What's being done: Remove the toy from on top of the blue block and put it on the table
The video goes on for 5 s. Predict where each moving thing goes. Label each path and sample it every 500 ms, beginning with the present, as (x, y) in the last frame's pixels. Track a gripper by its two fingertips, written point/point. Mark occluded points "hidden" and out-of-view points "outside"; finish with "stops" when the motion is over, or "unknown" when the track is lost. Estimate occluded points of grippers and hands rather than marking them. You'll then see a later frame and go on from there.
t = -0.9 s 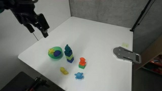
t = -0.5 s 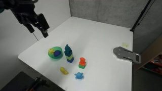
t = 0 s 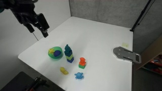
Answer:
teal toy animal: (68, 48) (68, 48) (68, 48) (68, 48) (68, 48) (68, 48) (68, 48) (68, 48) (70, 45) (73, 41) (79, 42)
gripper: (46, 37)/(33, 32) (49, 28)/(36, 25) (56, 33)/(46, 29) (62, 37)/(53, 34) (64, 38)/(55, 35) (67, 43)/(59, 40) (70, 47)/(62, 44) (69, 50)/(63, 48) (68, 46)/(66, 46) (72, 41)/(71, 40) (79, 42)/(78, 41)

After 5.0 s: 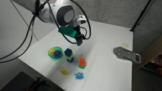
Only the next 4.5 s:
teal toy animal: (79, 42) (81, 46) (80, 49) (79, 52) (79, 54) stops
gripper: (79, 42)/(78, 41) (81, 46)/(80, 45) (79, 48)/(78, 48) (79, 52)/(78, 51) (81, 51)/(77, 49) (82, 45)/(76, 42) (80, 38)/(72, 36) (75, 34)/(66, 31) (68, 29)/(56, 25) (63, 19)/(49, 16)

